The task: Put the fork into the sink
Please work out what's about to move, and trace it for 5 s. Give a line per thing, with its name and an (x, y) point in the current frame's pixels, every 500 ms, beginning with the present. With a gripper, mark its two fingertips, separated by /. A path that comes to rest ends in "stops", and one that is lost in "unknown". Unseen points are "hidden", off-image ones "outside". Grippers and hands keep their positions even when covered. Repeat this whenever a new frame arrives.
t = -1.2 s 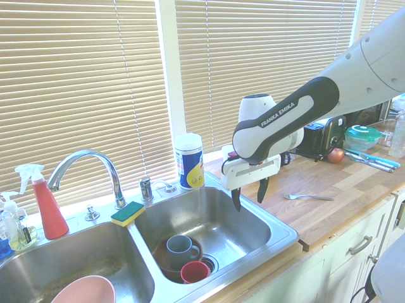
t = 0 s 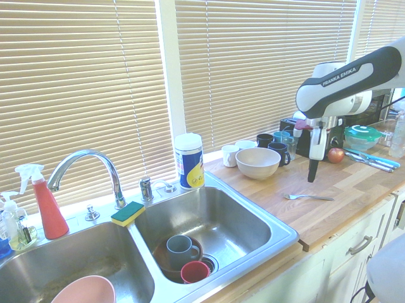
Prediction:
silver fork: (308, 197) (308, 197) (308, 197) (308, 197) (308, 197) (309, 199) (308, 199) (288, 193) (251, 197) (219, 221) (210, 245)
white gripper with black fingers: (311, 182)/(312, 173) (314, 190)/(313, 178) (310, 203)/(308, 189) (306, 204)/(305, 192) (305, 204)/(304, 195) (307, 201)/(307, 198) (306, 199)/(306, 197) (285, 193)/(286, 191) (247, 196)/(248, 194) (216, 219)/(218, 218) (208, 243)/(210, 242)

